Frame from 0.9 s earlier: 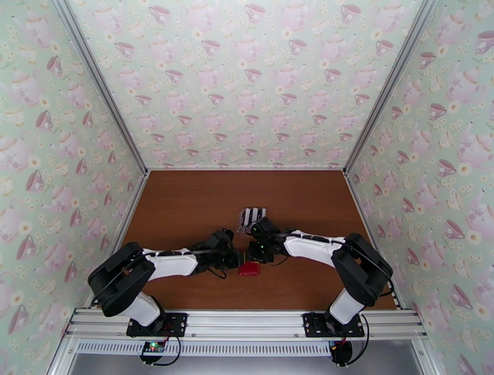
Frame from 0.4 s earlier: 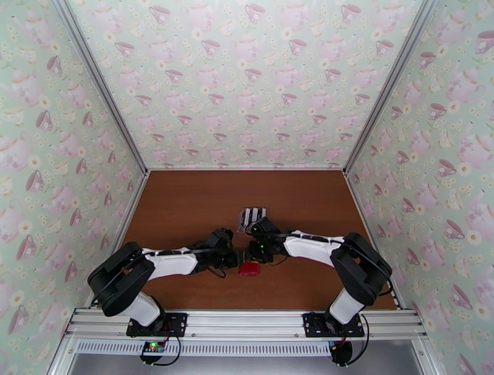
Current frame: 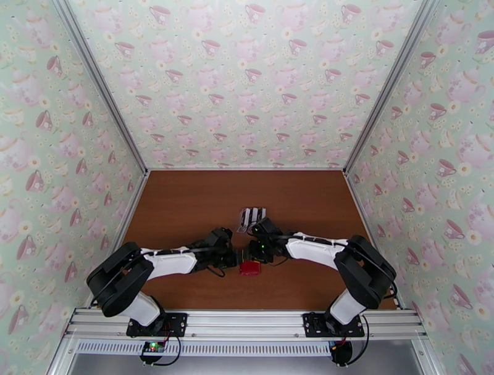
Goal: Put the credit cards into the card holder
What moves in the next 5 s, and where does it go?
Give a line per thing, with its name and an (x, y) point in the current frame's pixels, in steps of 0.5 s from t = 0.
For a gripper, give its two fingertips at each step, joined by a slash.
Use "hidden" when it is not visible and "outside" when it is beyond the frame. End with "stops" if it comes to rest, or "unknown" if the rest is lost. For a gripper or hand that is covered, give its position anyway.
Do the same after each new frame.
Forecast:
left gripper: (243, 261)/(242, 252) (241, 261)/(240, 252) (225, 257)/(224, 248) (214, 252)/(213, 242) (208, 248)/(206, 239) (208, 247)/(205, 237) (206, 237)/(204, 227) (200, 224)/(197, 215) (195, 211)/(191, 202) (190, 215)/(188, 207) (182, 215)/(179, 211)
right gripper: (249, 260)/(248, 251) (245, 254)/(245, 245) (250, 258)/(251, 248) (247, 261)/(247, 252) (244, 261)/(245, 252) (243, 256)/(244, 247) (254, 241)/(255, 230) (277, 221)/(279, 211) (303, 204)/(306, 194) (302, 200)/(305, 191) (301, 206)/(304, 200)

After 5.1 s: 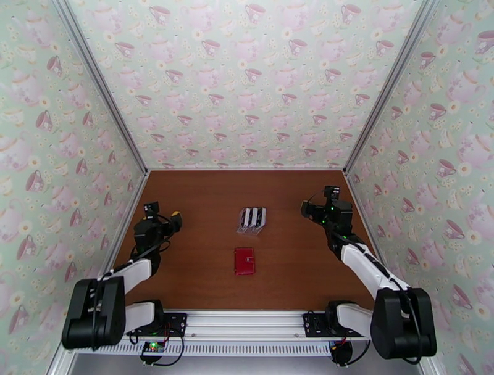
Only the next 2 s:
left gripper: (180, 214)/(178, 212) (188, 213)/(186, 211) stops
right gripper: (301, 207)/(303, 201) (299, 204)/(302, 202) (299, 202)/(301, 200) (299, 206)/(302, 204) (297, 214)/(299, 212)

